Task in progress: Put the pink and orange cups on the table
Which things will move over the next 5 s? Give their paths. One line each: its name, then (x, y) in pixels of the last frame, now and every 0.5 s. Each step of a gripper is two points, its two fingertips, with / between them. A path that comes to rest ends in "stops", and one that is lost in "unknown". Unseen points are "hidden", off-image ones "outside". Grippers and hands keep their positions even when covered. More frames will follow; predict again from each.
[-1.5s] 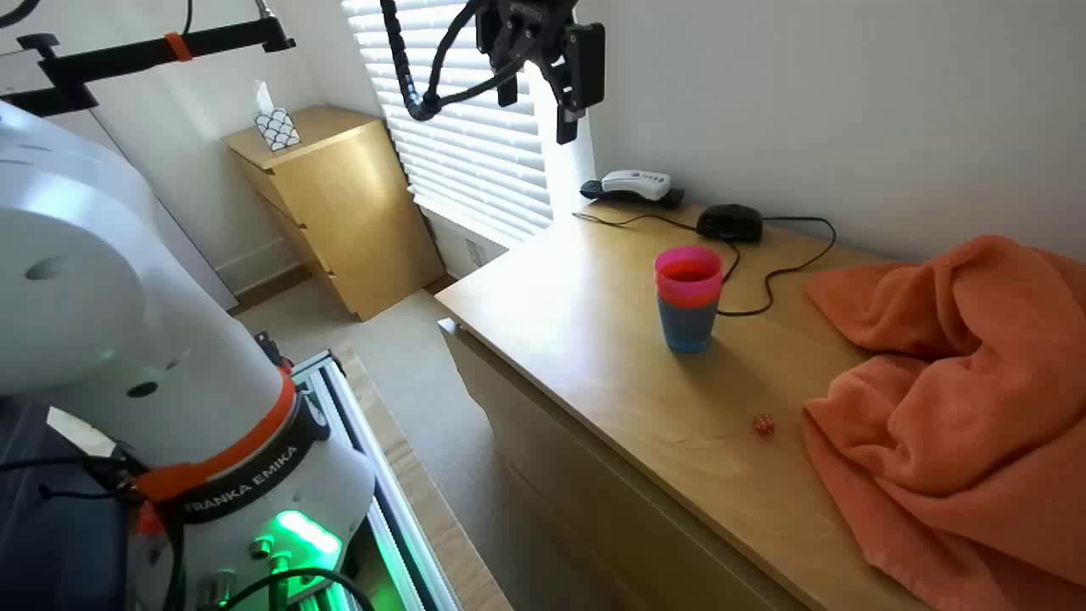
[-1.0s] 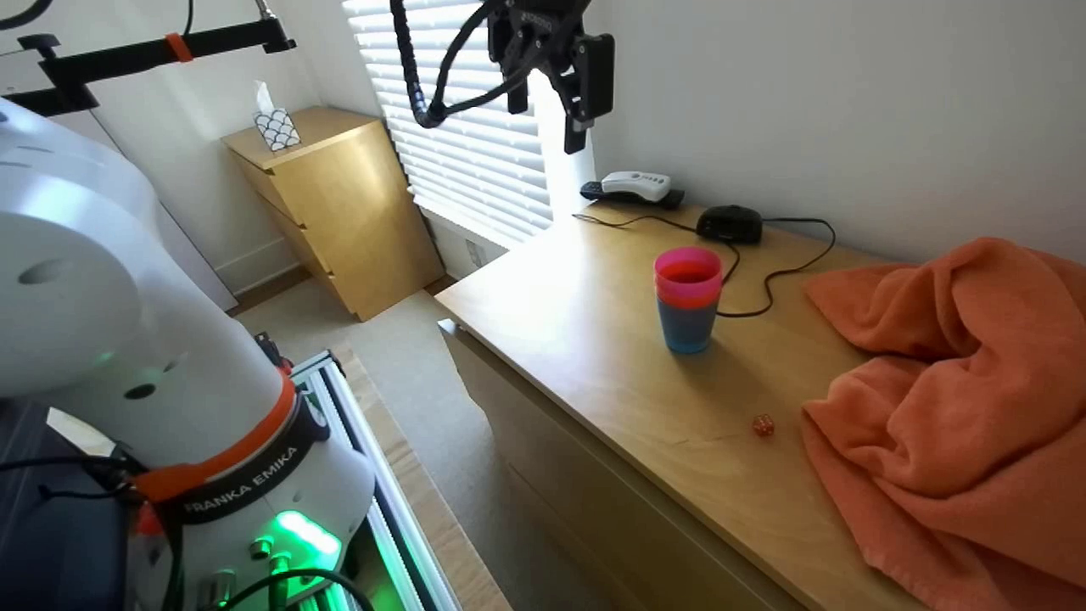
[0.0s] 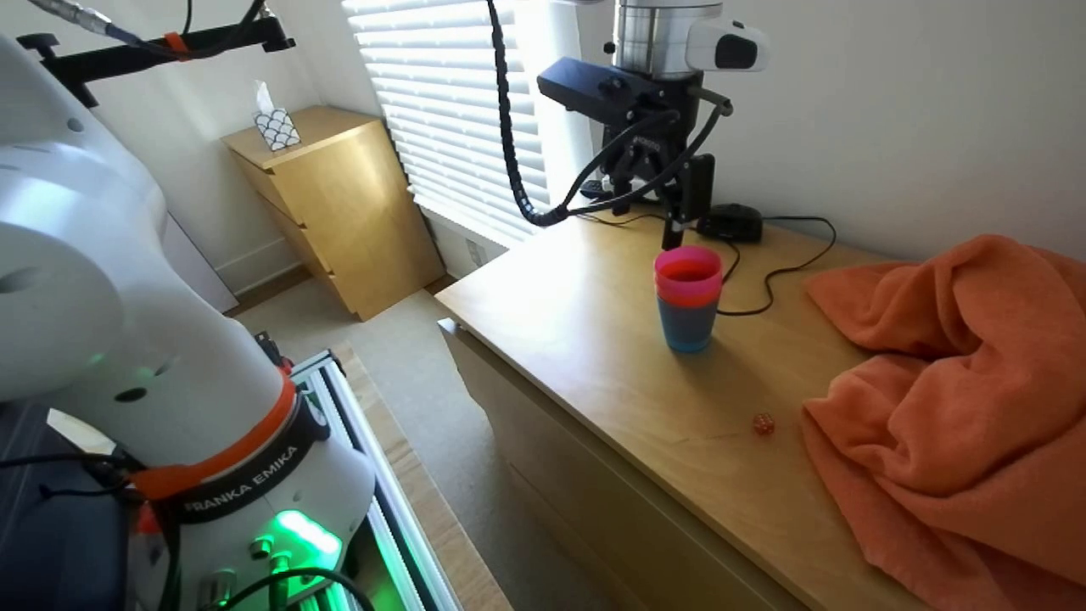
pink cup: (687, 292) (688, 291) (689, 291) (694, 287) (703, 283) (710, 256) (716, 221) (718, 191) (668, 237) (618, 282) (613, 295)
orange cup: (687, 304) (688, 304) (689, 304) (695, 304) (705, 305) (711, 307) (715, 309) stops
blue cup: (687, 316) (688, 316) (689, 316) (695, 317) (705, 320) (711, 322) (715, 323) stops
gripper: (670, 248)/(622, 218) (679, 265)/(632, 235) (671, 272)/(649, 257) (675, 259)/(673, 258) (685, 250)/(683, 249) (693, 263)/(691, 262) (703, 229)/(701, 228) (695, 163)/(692, 162) (614, 188)/(612, 187) (598, 257)/(597, 256) (600, 274)/(598, 272)

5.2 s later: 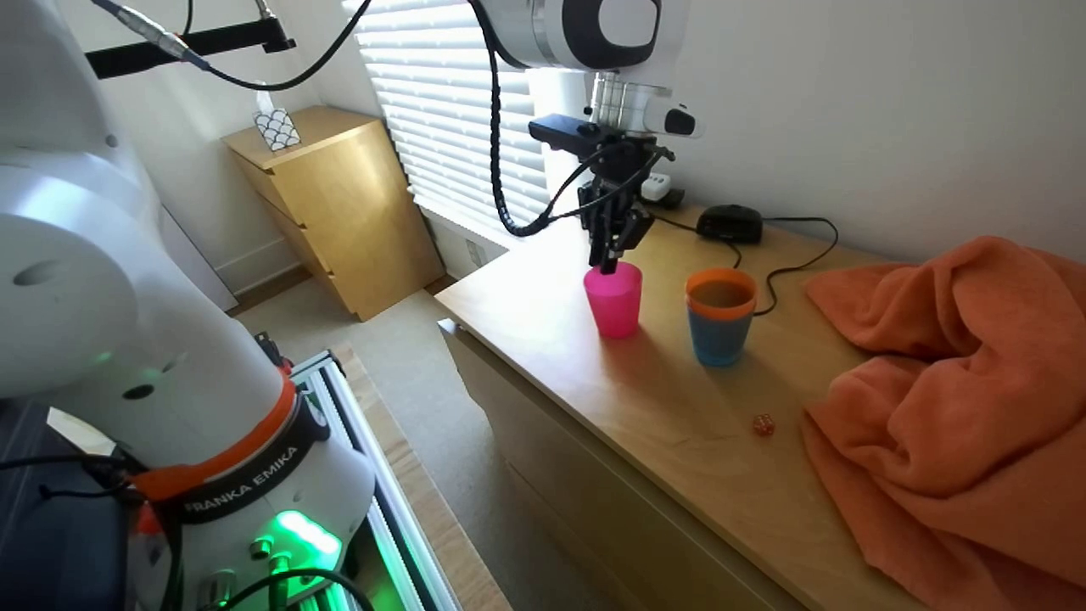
orange cup: (719, 311) (719, 311) (719, 311) (719, 311) (719, 311) (719, 311) (727, 308) (736, 307) (745, 306) (741, 302) (729, 304)
blue cup: (719, 324) (719, 324) (719, 324) (719, 324) (719, 324) (719, 324) (726, 322) (735, 321) (745, 321) (741, 318) (728, 319)
gripper: (607, 274)/(597, 267) (652, 234)/(620, 214) (721, 228)/(675, 200) (723, 263)/(681, 230) (727, 285)/(686, 251) (717, 286)/(698, 271) (716, 277)/(714, 276) (723, 272)/(721, 271) (743, 272)/(741, 270) (725, 268)/(724, 267) (720, 273)/(719, 271)

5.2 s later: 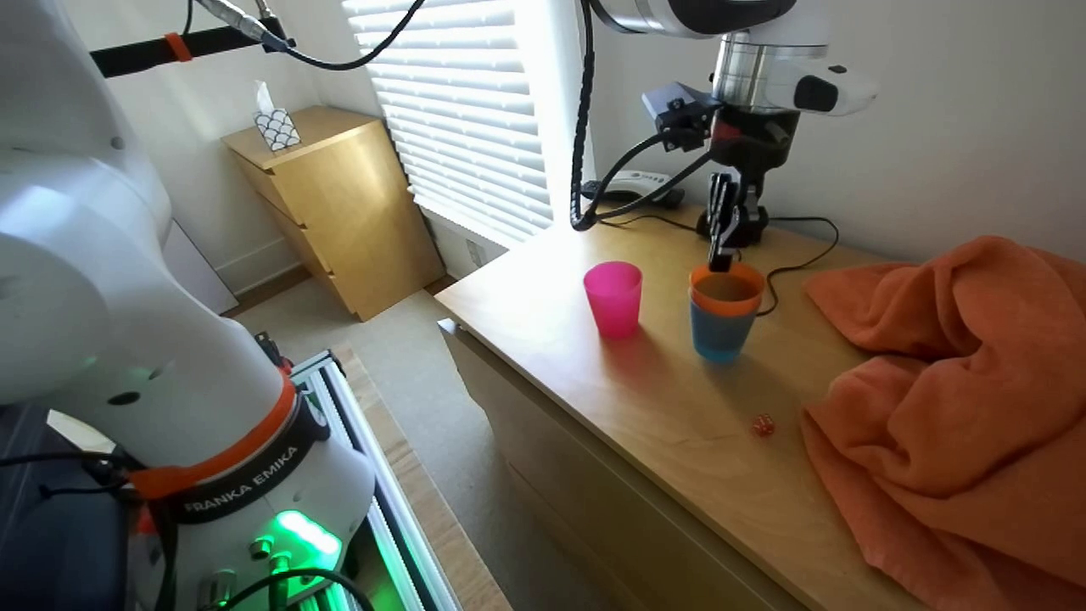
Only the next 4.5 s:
orange cup: (725, 305) (740, 297) (747, 269) (709, 221) (676, 238) (676, 271) (680, 292) (685, 300) stops
blue cup: (723, 321) (739, 328) (748, 330) stops
gripper: (719, 272)/(718, 270) (744, 274)/(743, 272) (740, 238)/(740, 236) (704, 182)/(702, 181) (660, 203)/(659, 202) (666, 242)/(664, 241) (669, 263)/(668, 261) (676, 270)/(674, 268) (691, 265)/(672, 247) (711, 186)/(677, 162)

